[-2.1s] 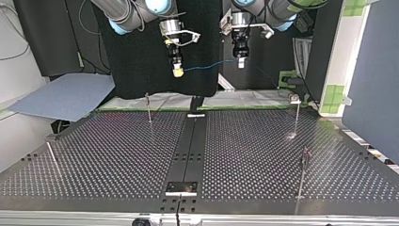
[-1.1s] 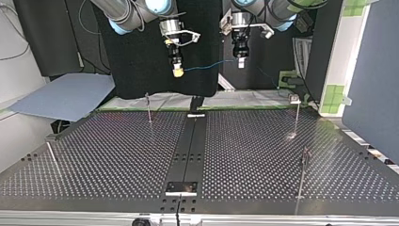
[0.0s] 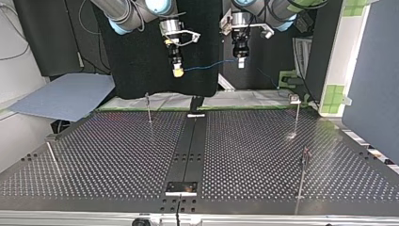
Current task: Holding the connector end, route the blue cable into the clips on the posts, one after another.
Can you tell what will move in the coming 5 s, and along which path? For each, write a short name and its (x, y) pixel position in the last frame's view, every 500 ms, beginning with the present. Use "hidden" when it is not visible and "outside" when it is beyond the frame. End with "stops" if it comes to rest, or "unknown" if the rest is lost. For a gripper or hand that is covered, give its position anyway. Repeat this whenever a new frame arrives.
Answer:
robot's left gripper: (240, 65) (240, 65) (240, 65) (240, 65) (240, 65) (240, 65) (241, 63) (241, 63) (241, 63) (242, 63) (248, 68)
robot's right gripper: (178, 72) (178, 72) (178, 72) (178, 72) (178, 72) (178, 72) (180, 65) (181, 64) (181, 64) (182, 69) (187, 75)

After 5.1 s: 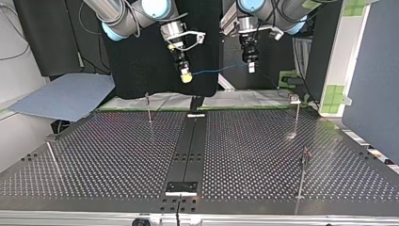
blue cable: (241, 65) (248, 74) (256, 83) (266, 93) (278, 108) (288, 124) (290, 132) (291, 140) (292, 145) (294, 148) (294, 153)
robot's left gripper: (251, 69) (258, 82) (270, 90) (283, 99) (300, 115) (324, 135) (320, 140) (322, 151) (323, 155) (324, 162) (327, 168)
robot's right gripper: (187, 76) (188, 85) (194, 91) (204, 101) (212, 112) (219, 123) (229, 136) (229, 139) (231, 146) (232, 143) (227, 146)

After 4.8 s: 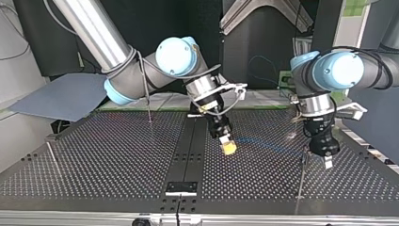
robot's left gripper: (328, 164) (328, 172) (330, 177) (329, 184) (324, 183) (326, 173) (328, 172) (318, 161) (328, 156) (319, 143) (318, 133)
robot's right gripper: (230, 144) (224, 149) (222, 156) (220, 161) (217, 163) (217, 162) stops

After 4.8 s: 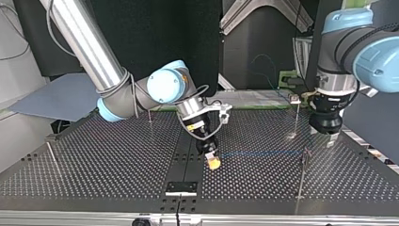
robot's left gripper: (322, 137) (310, 139) (310, 139) (312, 139) (312, 139) (307, 138) (288, 139) (282, 147) (275, 153) (275, 158) (277, 160)

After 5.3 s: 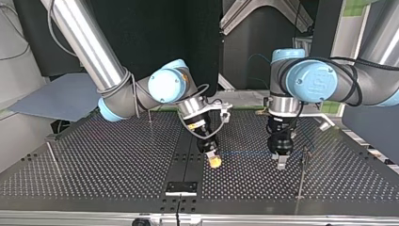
blue cable: (295, 152) (295, 154) (294, 152) (295, 149) (294, 149) (290, 147) (286, 146) (281, 145) (276, 141) (271, 136) (267, 127)
robot's left gripper: (278, 161) (280, 161) (277, 158) (257, 146) (250, 141) (233, 128) (228, 118) (217, 109) (210, 101) (201, 91) (196, 84)
robot's right gripper: (216, 158) (217, 157) (215, 156) (211, 142) (200, 132) (192, 128) (187, 115) (183, 106) (178, 99) (171, 88) (164, 84)

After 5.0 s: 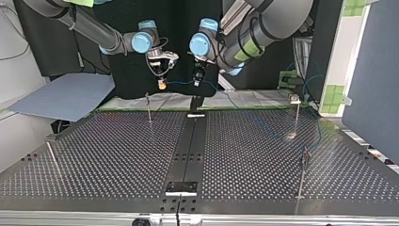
blue cable: (267, 127) (262, 128) (258, 130) (255, 134) (252, 138) (249, 139) (247, 133) (243, 130) (240, 127) (238, 120) (237, 114)
robot's left gripper: (196, 83) (185, 81) (184, 81) (180, 80) (175, 81) (170, 88) (169, 90) (168, 90) (163, 91) (160, 93) (160, 94)
robot's right gripper: (163, 83) (157, 76) (148, 79) (138, 79) (137, 81) (139, 82) (133, 85) (131, 88) (126, 90) stops

